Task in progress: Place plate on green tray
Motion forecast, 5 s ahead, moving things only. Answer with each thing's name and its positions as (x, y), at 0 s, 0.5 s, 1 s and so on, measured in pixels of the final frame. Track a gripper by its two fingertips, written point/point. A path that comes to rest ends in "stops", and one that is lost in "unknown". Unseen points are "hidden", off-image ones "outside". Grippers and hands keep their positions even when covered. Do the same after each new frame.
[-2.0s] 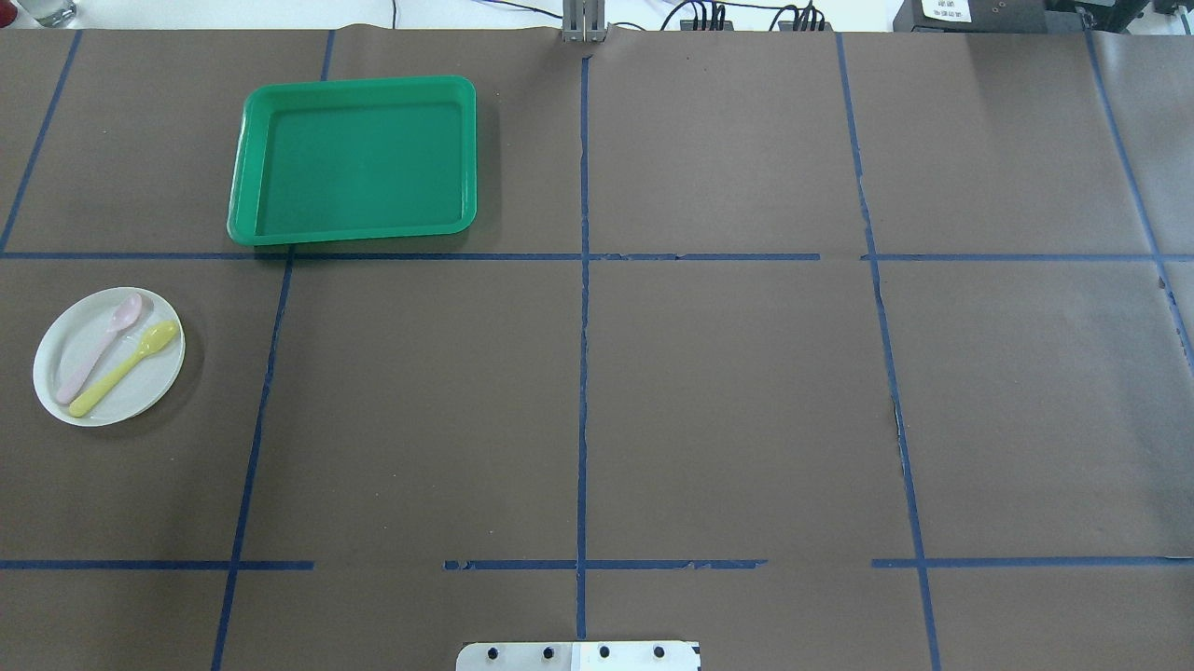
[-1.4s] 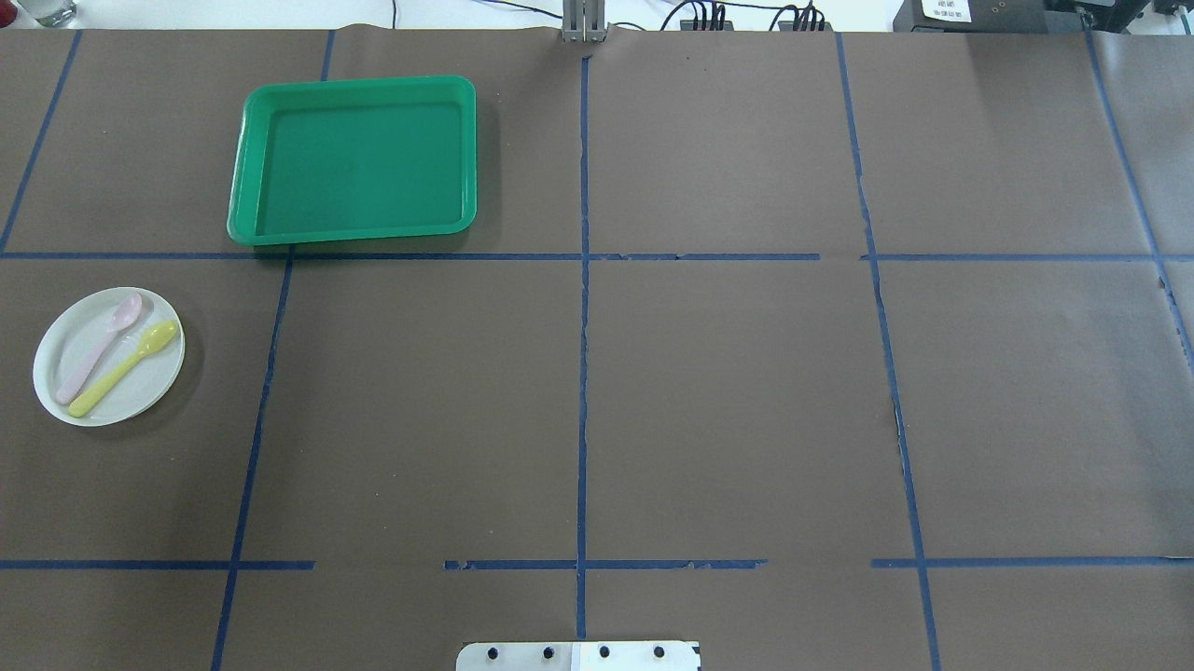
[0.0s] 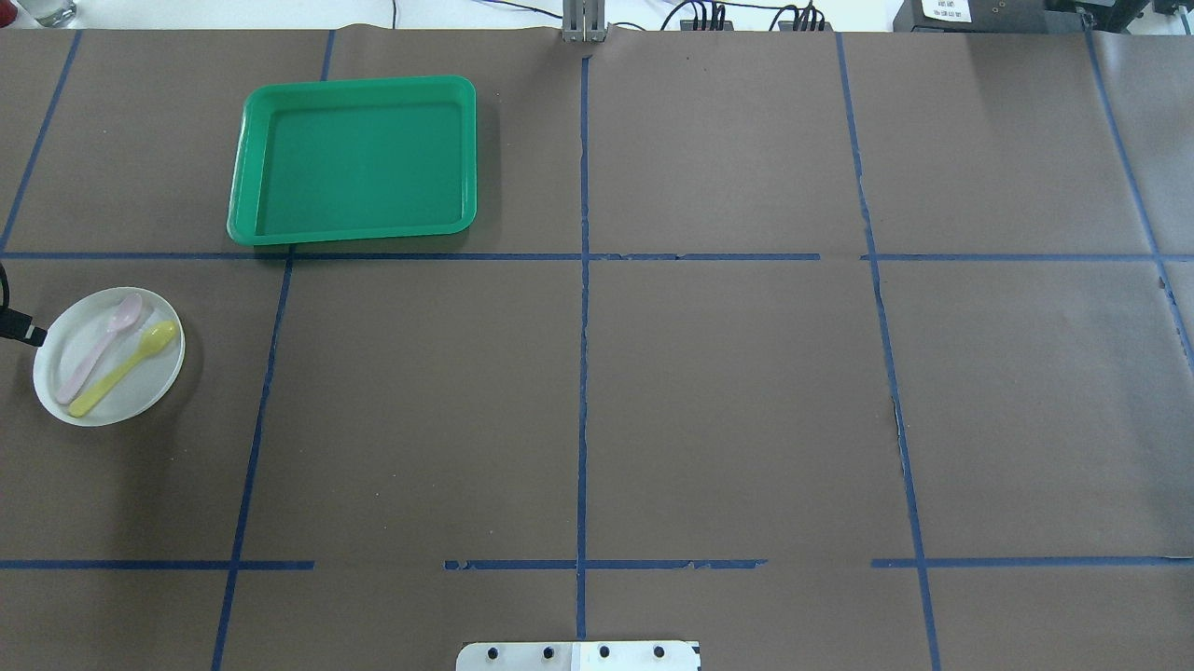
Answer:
white plate: (108, 356) (108, 356) (109, 356) (108, 357) (97, 362) (105, 336) (200, 221) (273, 167) (338, 138) (348, 149) (359, 159)
pink plastic spoon: (103, 345) (103, 345) (103, 345) (103, 346) (91, 350) (97, 326) (187, 216) (257, 167) (319, 142) (330, 151) (342, 161)
yellow plastic spoon: (125, 367) (125, 367) (125, 367) (125, 368) (116, 375) (124, 347) (222, 228) (294, 171) (354, 140) (363, 150) (372, 161)
black robot gripper: (45, 337)/(32, 341) (63, 340)/(50, 344) (69, 346)/(58, 347) (59, 346)/(55, 347) (41, 350)/(39, 352) (48, 327)/(46, 329) (137, 229)/(134, 233) (214, 189)/(211, 193) (287, 172)/(284, 175) (300, 176)/(288, 188) (313, 180)/(292, 201)

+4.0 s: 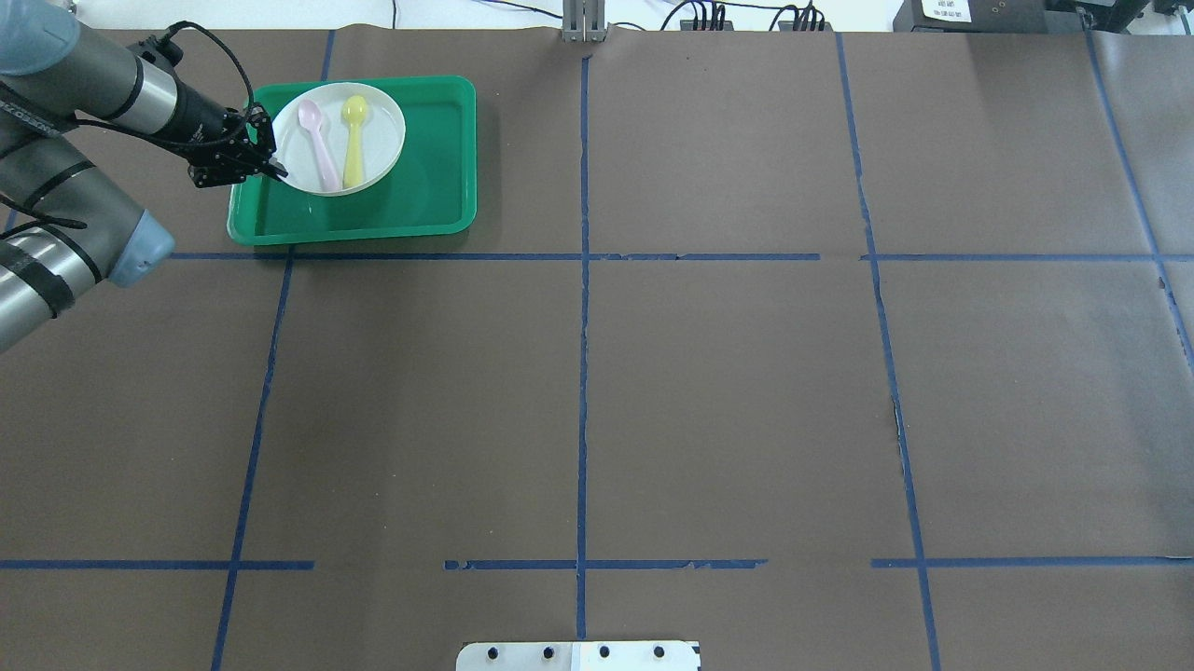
white plate: (338, 138) (348, 149) (359, 159) stops
pink plastic spoon: (319, 142) (330, 151) (342, 161) stops
yellow plastic spoon: (354, 140) (363, 150) (372, 161) stops
black robot gripper: (287, 172)/(284, 175) (300, 176)/(288, 188) (313, 180)/(292, 201) (309, 158)/(270, 197) (257, 137)/(200, 175) (175, 127)/(102, 146) (116, 119)/(32, 125) outside outside outside outside

